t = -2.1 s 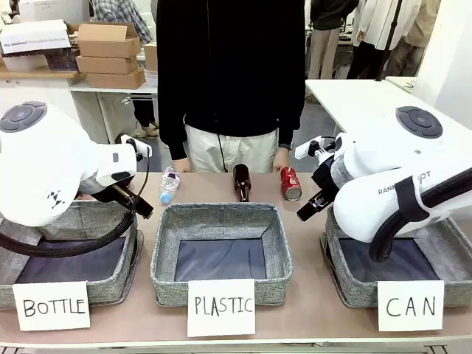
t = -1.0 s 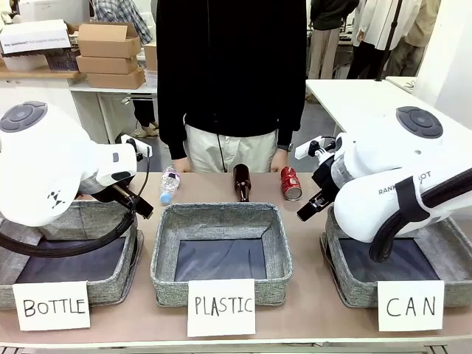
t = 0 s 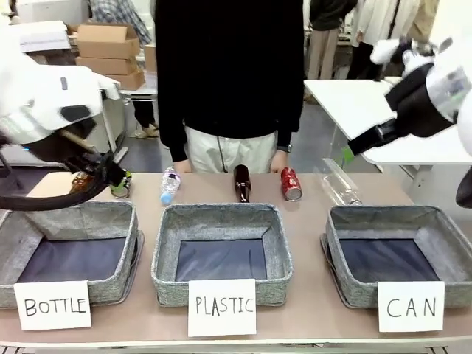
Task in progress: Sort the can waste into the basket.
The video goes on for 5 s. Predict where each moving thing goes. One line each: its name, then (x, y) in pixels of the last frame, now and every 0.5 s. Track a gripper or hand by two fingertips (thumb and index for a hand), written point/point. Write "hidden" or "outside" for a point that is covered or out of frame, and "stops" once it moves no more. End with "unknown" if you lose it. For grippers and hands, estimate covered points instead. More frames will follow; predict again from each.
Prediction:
dark brown glass bottle: (242, 182) (242, 182) (242, 182) (235, 160) (218, 60) (221, 30) (222, 29) (223, 28) (208, 30) (141, 103) (72, 219)
hand on the left: (190, 176)/(184, 183) (190, 176)/(183, 183) (190, 176)/(183, 182) (187, 175)/(181, 181) (187, 174)/(181, 181) (188, 172)/(182, 179) (190, 172)/(183, 179) (208, 86)/(209, 97) (211, 27)/(212, 37) (155, 101)/(137, 104) (88, 214)/(58, 212)
hand on the right: (272, 173)/(277, 179) (258, 166)/(268, 176) (243, 159)/(258, 172) (228, 159)/(244, 168) (224, 57)/(220, 68) (228, 14)/(219, 34) (230, 12)/(221, 33) (231, 11)/(222, 31) (232, 52)/(226, 70) (246, 137)/(246, 148) (265, 169)/(270, 172)
robot's left gripper: (116, 186)/(78, 168) (133, 156)/(104, 151) (67, 85)/(76, 115) (51, 79)/(69, 116) (52, 80)/(65, 116) (82, 120)/(56, 131) (84, 133)/(54, 139) (74, 113)/(43, 118) (74, 113)/(43, 118) (66, 90)/(34, 92) (1, 21)/outside
robot's right gripper: (378, 144)/(345, 154) (353, 157)/(329, 150) (399, 151)/(410, 108) (427, 155)/(437, 108) stops

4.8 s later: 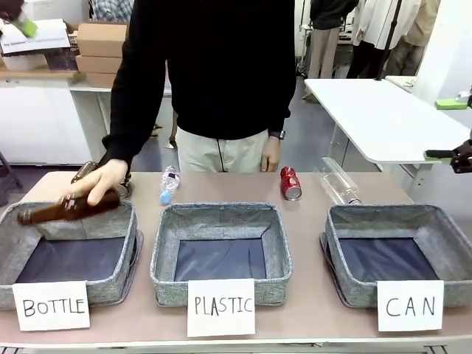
dark brown glass bottle: (74, 208) (70, 235) (77, 251) (88, 257) stops
large clear plastic bottle: (339, 183) (339, 183) (339, 183) (339, 183) (339, 183) (339, 183) (339, 183) (329, 168) (283, 95) (236, 22) (218, 172)
hand on the left: (91, 203)/(60, 199) (84, 231)/(53, 231) (93, 223)/(67, 229) (126, 195)/(109, 204) (178, 173)/(171, 181) (177, 174)/(170, 181) (178, 174)/(171, 181) (187, 173)/(182, 181) stops
hand on the right: (263, 169)/(268, 173) (268, 168)/(273, 172) (270, 169)/(275, 173) (268, 170)/(273, 174) (261, 170)/(266, 175) (258, 171)/(263, 176) (264, 165)/(270, 170) (278, 131)/(290, 137) (251, 84)/(267, 88) (225, 37)/(244, 39) (221, 160)/(228, 172)
robot's left gripper: (28, 30)/outside (14, 25)/outside (16, 25)/outside (16, 24)/outside (38, 59)/(3, 58) (101, 143)/(78, 145) (103, 142)/(79, 145) (126, 172)/(104, 175) (130, 177)/(107, 179) (132, 184)/(114, 185) (130, 186)/(118, 187)

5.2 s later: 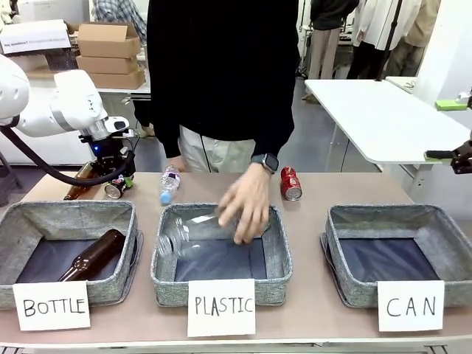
black and lime Pepsi can: (119, 184) (117, 184) (87, 139) (27, 187) (115, 179) (233, 177) (273, 200) (313, 223) (353, 247) (392, 270) (400, 275)
small plastic bottle with blue cap: (170, 184) (170, 184) (170, 184) (170, 184) (170, 184) (172, 177) (184, 142) (195, 106) (207, 70) (218, 34) (221, 28)
large clear plastic bottle: (210, 232) (223, 254) stops
hand on the left: (185, 171)/(178, 178) (182, 171)/(176, 178) (180, 176)/(173, 183) (178, 175)/(172, 182) (176, 174)/(169, 182) (177, 167)/(170, 174) (185, 129)/(182, 139) (192, 92)/(194, 104) (200, 55)/(207, 70) (208, 18)/(219, 35) (210, 10)/(222, 29)
hand on the right: (220, 209)/(222, 225) (225, 212)/(240, 236) (251, 162)/(257, 168) (260, 171)/(265, 176) (257, 171)/(262, 176) (256, 171)/(262, 176) (259, 171)/(264, 176) (261, 171)/(266, 177) (263, 171)/(269, 177) stops
robot's left gripper: (125, 187)/(124, 187) (129, 185)/(118, 186) (106, 144)/(96, 148) (41, 195)/(32, 194) (89, 194)/(83, 192) (257, 184)/(255, 177) (342, 232)/(343, 223) (377, 238)/(378, 227) (403, 238)/(395, 223) (411, 237)/(400, 219) (397, 235)/(385, 216)
robot's right gripper: (425, 155)/(435, 107) (425, 155)/(435, 107) (425, 154)/(436, 107) (425, 154)/(436, 107) (451, 154)/(460, 106) outside outside outside outside stops

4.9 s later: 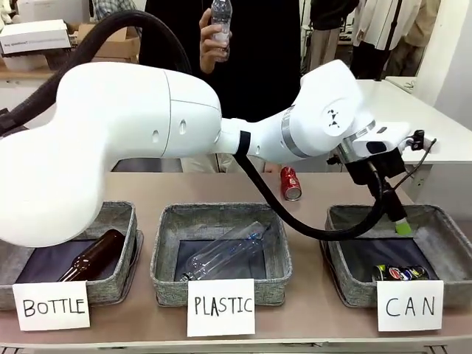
amber glass bottle: hidden (83, 181) (83, 181) (83, 181) (83, 181) (83, 181) (83, 181) (83, 181) (83, 181) (83, 181) (96, 176)
small plastic bottle with blue cap: (221, 27) (222, 28) hidden hidden (178, 246) (184, 256) stops
hand on the left: (209, 10)/(221, 28) (209, 13)/(221, 30) (206, 56)/(206, 73) (205, 128)/(186, 143) (198, 227)/(173, 240) (199, 185)/(170, 206) (187, 164)/(179, 172) (182, 169)/(175, 176) (178, 173)/(171, 181) (112, 160)/(102, 163) (108, 178)/(83, 181)
robot's left gripper: (406, 233)/(393, 213) (319, 181)/(306, 165) (151, 48)/(129, 62) outside outside/(12, 137) outside outside stops
robot's right gripper: outside outside outside outside outside outside outside outside/(447, 143) (369, 151)/(335, 142) (371, 138)/(337, 130) (307, 151)/(281, 154)

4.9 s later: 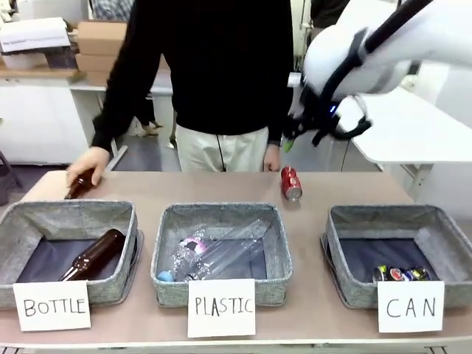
amber glass bottle: (83, 181) (150, 156) (210, 24) (184, 31) (75, 211) (59, 254) stops
dented red can: (291, 184) (291, 184) (291, 184) (291, 184) (292, 182) (294, 181) (308, 167) (370, 193) (411, 224) (401, 244) (400, 260)
hand on the left: (94, 184)/(69, 185) (162, 156)/(140, 162) (202, 3)/(214, 22) (197, 26)/(185, 31) (87, 210)/(55, 216) (70, 216)/(35, 226) (165, 148)/(155, 158) (181, 157)/(176, 165) (175, 175)/(168, 182) (173, 176)/(167, 183) (184, 176)/(178, 183)
robot's right gripper: (316, 145)/(289, 146) (300, 175)/(274, 179) (306, 187)/(280, 190) (298, 191)/(282, 192) (298, 192)/(283, 192) (298, 193)/(286, 193) (305, 183)/(293, 184) (393, 191)/(382, 195) (417, 232)/(409, 241) (420, 220)/(404, 234) (420, 212)/(402, 227)

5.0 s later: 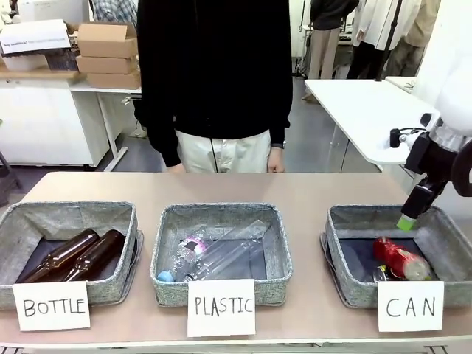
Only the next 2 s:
dented red can: (400, 260) (392, 251) stops
hand on the left: (184, 176)/(178, 183) (199, 176)/(192, 183) (200, 174)/(193, 182) (190, 174)/(184, 181) (181, 174)/(175, 181)
hand on the right: (269, 172)/(274, 176) (284, 175)/(289, 180) (285, 175)/(290, 181) (274, 175)/(279, 180) (272, 174)/(277, 179)
robot's right gripper: (420, 212)/(402, 227) (407, 198)/(386, 202) (381, 131)/(381, 103) (382, 139)/(376, 118) (384, 139)/(378, 117)

